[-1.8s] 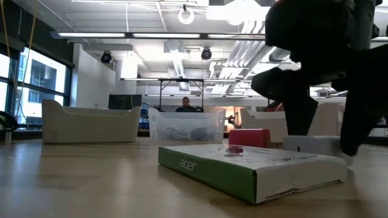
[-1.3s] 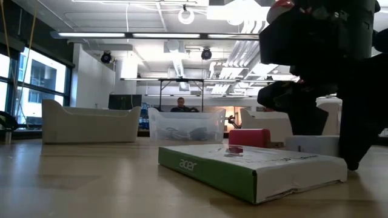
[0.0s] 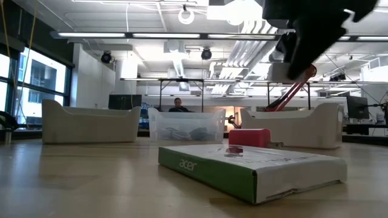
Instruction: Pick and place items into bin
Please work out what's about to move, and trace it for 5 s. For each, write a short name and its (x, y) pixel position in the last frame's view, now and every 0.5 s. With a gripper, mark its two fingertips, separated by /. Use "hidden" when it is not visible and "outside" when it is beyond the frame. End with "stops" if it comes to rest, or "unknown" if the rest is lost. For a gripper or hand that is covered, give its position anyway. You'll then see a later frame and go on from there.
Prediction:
white power adapter: (285, 73) (283, 103) hidden hidden hidden hidden hidden hidden hidden hidden hidden
right gripper: (292, 78)/(285, 70) (281, 77)/(284, 72) (274, 82)/(277, 78) (266, 80)/(267, 76) (259, 83)/(258, 79) (256, 103)/(254, 98) (253, 123)/(250, 116) (248, 135)/(252, 130) (248, 140)/(253, 136) (248, 144)/(254, 139) (248, 144)/(254, 140)

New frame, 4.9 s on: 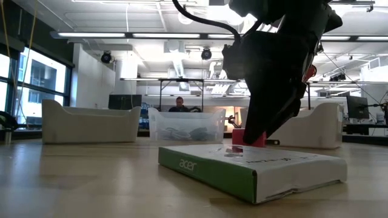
right gripper: (248, 144)/(254, 139) (249, 147)/(254, 142) (249, 148)/(255, 143) (249, 148)/(254, 143) (249, 148)/(254, 143) (250, 147)/(255, 143) (255, 146)/(260, 142) (250, 133)/(254, 130) (245, 117)/(244, 111) (244, 108)/(238, 97) (249, 127)/(256, 128)

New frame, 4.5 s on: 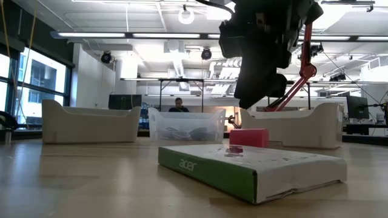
red wall charger: (250, 140) (250, 140) (250, 140) (250, 140) (251, 140) (251, 140) (251, 140) (251, 140) (251, 139) (248, 121) (238, 65)
right gripper: (244, 108)/(238, 97) (249, 127)/(256, 128) (244, 141)/(262, 141) (240, 146)/(260, 143) (241, 148)/(258, 144) (241, 148)/(258, 144) (241, 148)/(258, 144) (241, 148)/(258, 144) (241, 147)/(258, 143) (238, 125)/(254, 123) (224, 65)/(242, 67)

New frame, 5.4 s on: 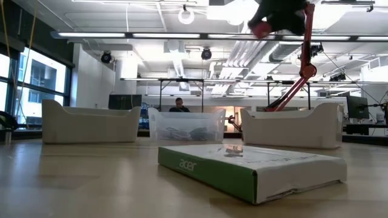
red wall charger: (261, 29) (279, 53) (293, 73) hidden hidden hidden hidden hidden hidden hidden hidden
left gripper: outside outside outside outside outside outside (166, 20)/(159, 13) (125, 36)/(122, 31) (124, 47)/(116, 55) (134, 55)/(120, 78) (145, 63)/(124, 102)
right gripper: (252, 28)/(265, 29) (271, 52)/(281, 54) (287, 79)/(294, 79) (288, 103)/(290, 99) (284, 83)/(287, 79) (304, 41)/(315, 39) (315, 26)/(323, 28) (308, 45)/(316, 47) (308, 67)/(314, 64) (310, 88)/(312, 80) (312, 109)/(311, 96)

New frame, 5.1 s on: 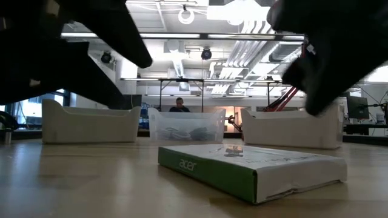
green and white Acer box: (252, 168) (253, 168) (253, 168) (249, 171) (248, 171) (247, 171) (247, 171) (247, 171) (248, 171) (257, 173) (266, 172)
left gripper: (147, 65)/(124, 107) (170, 96)/(141, 136) (193, 127)/(158, 165) (195, 138)/(161, 172) (193, 143)/(160, 174) (192, 144)/(159, 174) (192, 144)/(160, 174) (193, 143)/(160, 175) (195, 141)/(160, 175) stops
right gripper: (313, 113)/(310, 99) (328, 143)/(320, 129) (343, 173)/(330, 160) (336, 173)/(314, 161) (318, 157)/(303, 145) (306, 139)/(283, 132) (300, 133)/(261, 131) (298, 147)/(258, 144) (276, 151)/(244, 148) (287, 153)/(251, 149) (301, 156)/(261, 149)

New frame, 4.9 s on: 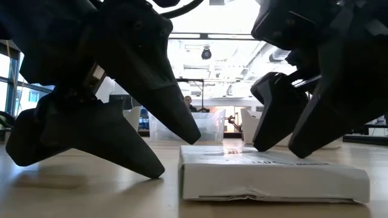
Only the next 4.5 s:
green and white Acer box: (264, 173) (273, 171) (271, 171) (269, 170) (272, 168) (279, 156) (285, 145) (282, 141) (273, 137) (270, 130)
left gripper: (196, 140)/(159, 175) (202, 137)/(166, 173) (210, 138)/(174, 171) (217, 138)/(182, 169) (220, 139)/(186, 168) (239, 124)/(207, 155) (256, 111)/(226, 144) (249, 107)/(231, 135) (249, 104)/(237, 120) (261, 93)/(245, 101)
right gripper: (298, 156)/(259, 149) (310, 157)/(270, 148) (309, 157)/(272, 148) (307, 157)/(274, 148) (309, 157)/(277, 148) (312, 157)/(280, 148) (315, 156)/(283, 148) (321, 158)/(287, 146) (332, 166)/(297, 145) (326, 125)/(300, 114)

